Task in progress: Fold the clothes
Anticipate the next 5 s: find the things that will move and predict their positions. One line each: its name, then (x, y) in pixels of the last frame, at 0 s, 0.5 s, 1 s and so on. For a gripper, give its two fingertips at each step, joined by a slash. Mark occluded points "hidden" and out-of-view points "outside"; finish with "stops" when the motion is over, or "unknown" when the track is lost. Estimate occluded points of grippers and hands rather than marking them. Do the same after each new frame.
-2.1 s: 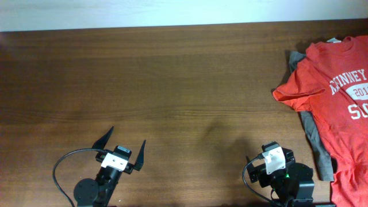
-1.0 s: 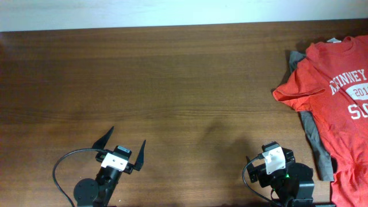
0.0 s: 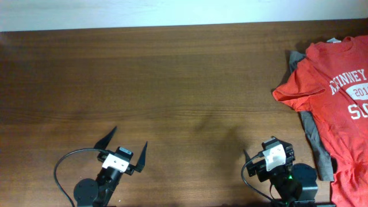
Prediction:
red soccer T-shirt: (343, 109) (343, 109) (343, 109) (343, 109) (343, 109) (343, 109) (343, 112) (316, 101) (266, 105) (233, 118) (232, 119)
robot's left gripper: (116, 128)/(145, 141) (126, 129)/(153, 149) (108, 100)/(139, 115) (104, 71)/(136, 86) (101, 82)/(127, 90) (99, 82)/(126, 88) (100, 81)/(126, 87) (71, 83)/(103, 86) (34, 98)/(74, 92) (51, 94)/(89, 91) (146, 84)/(162, 90)
robot's right gripper: (245, 150)/(272, 138) (228, 155)/(249, 131) (240, 133)/(264, 121) (240, 102)/(264, 108) (310, 65)/(329, 82) (312, 84)/(324, 96) (300, 76)/(300, 76) (229, 38)/(229, 38) (131, 97)/(133, 96) (161, 81)/(176, 76) (244, 62)/(261, 69)

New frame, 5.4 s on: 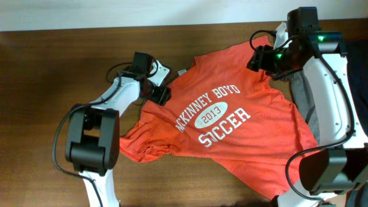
red soccer T-shirt: (231, 119) (217, 116) (163, 106) (163, 106) (163, 106) (163, 106) (170, 102) (181, 97) (181, 97) (174, 97) (156, 96)
robot's left gripper: (155, 89)/(169, 96) (146, 89)/(146, 89) (83, 100)/(88, 98) (66, 85)/(80, 80) (67, 73)/(85, 68) (71, 73)/(88, 68) (70, 73)/(89, 68) (70, 73)/(90, 68) (103, 78)/(119, 77) (130, 94)/(130, 94) (95, 93)/(95, 93)
robot's right gripper: (248, 66)/(266, 72) (248, 69)/(266, 75) (247, 74)/(266, 79) (247, 127)/(262, 129) (241, 135)/(252, 138) (241, 139)/(242, 140) (267, 89)/(267, 89) (294, 63)/(313, 73) (268, 96)/(286, 105) (246, 112)/(263, 117) (241, 113)/(259, 117)

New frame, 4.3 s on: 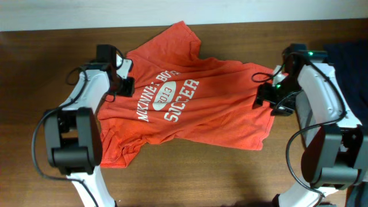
red soccer T-shirt: (181, 98) (163, 97) (145, 96) (141, 95) (143, 101) (144, 102) (144, 102) (144, 102) (145, 101) stops
robot's left gripper: (124, 90)/(133, 91) (122, 89)/(122, 89) (72, 102)/(72, 102) (79, 96)/(82, 94) (60, 70)/(70, 67) (68, 71)/(78, 69) (68, 74)/(80, 71) (67, 75)/(81, 71) (66, 77)/(82, 72) (86, 106)/(101, 101) (86, 154)/(97, 145)
robot's right gripper: (252, 109)/(269, 115) (242, 113)/(259, 117) (235, 124)/(251, 128) (213, 132)/(222, 133) (232, 139)/(232, 139) (218, 103)/(228, 102) (233, 112)/(247, 112) (228, 135)/(229, 135) (255, 116)/(255, 116) stops

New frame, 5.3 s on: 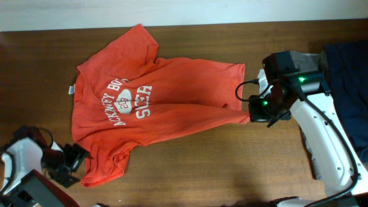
red soccer T-shirt: (147, 100) (147, 100) (148, 101) (150, 103) (162, 100) (178, 96) (194, 92) (197, 92) (195, 92) (181, 94) (165, 96)
robot's left gripper: (80, 178)/(93, 158) (95, 177)/(95, 177) (59, 155)/(59, 155) (68, 142)/(72, 138) (108, 119)/(121, 118) (113, 114)/(129, 115) (113, 111)/(129, 112) (106, 104)/(124, 105) (132, 100)/(132, 100) (102, 105)/(102, 105) (93, 107)/(93, 107)
robot's right gripper: (256, 116)/(256, 116) (256, 116)/(256, 116) (259, 122)/(260, 122) (252, 125)/(255, 126) (232, 90)/(244, 92) (237, 80)/(238, 80) (276, 31)/(279, 32) (261, 64)/(269, 68) (257, 70)/(257, 70) (260, 85)/(260, 85) (236, 130)/(236, 130)

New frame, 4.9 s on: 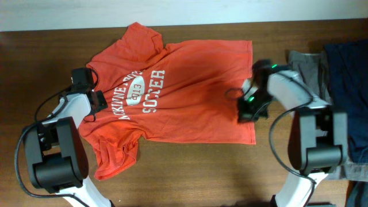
red soccer T-shirt: (164, 96) (167, 99) (172, 103) stops
robot's left gripper: (93, 107)/(93, 107) (89, 108)/(94, 107) (85, 94)/(95, 91) (100, 94)/(114, 91) (80, 119)/(104, 110) (106, 157)/(122, 147) (124, 152)/(134, 149) (127, 160)/(139, 157) (130, 154)/(135, 152) (130, 150)/(130, 150) (119, 137)/(119, 137)
robot's right gripper: (237, 125)/(238, 125) (239, 152)/(239, 152) (244, 123)/(246, 124) (269, 83)/(269, 83) (253, 97)/(265, 101) (249, 102)/(260, 105) (250, 104)/(263, 108) (250, 105)/(263, 108) (251, 105)/(264, 109) (255, 110)/(268, 114) (266, 134)/(277, 141)

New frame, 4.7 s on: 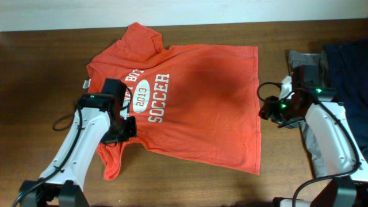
red soccer T-shirt: (174, 102) (174, 102) (174, 102) (174, 102) (173, 97) (172, 87) (171, 84) stops
robot's left gripper: (126, 138)/(126, 138) (118, 137)/(118, 137) (118, 136)/(118, 136) (118, 136)/(118, 136) (114, 138)/(114, 138) (117, 99)/(117, 99) (124, 85)/(130, 86) (118, 102)/(134, 104) (139, 103)/(149, 108) (141, 103)/(150, 108) (148, 111)/(149, 111)
robot's right gripper: (260, 114)/(274, 119) (260, 150)/(269, 156) (252, 170)/(258, 174) (253, 171)/(254, 171) (262, 155)/(262, 155) (265, 122)/(265, 122) (255, 97)/(262, 101) (252, 105)/(261, 112) stops

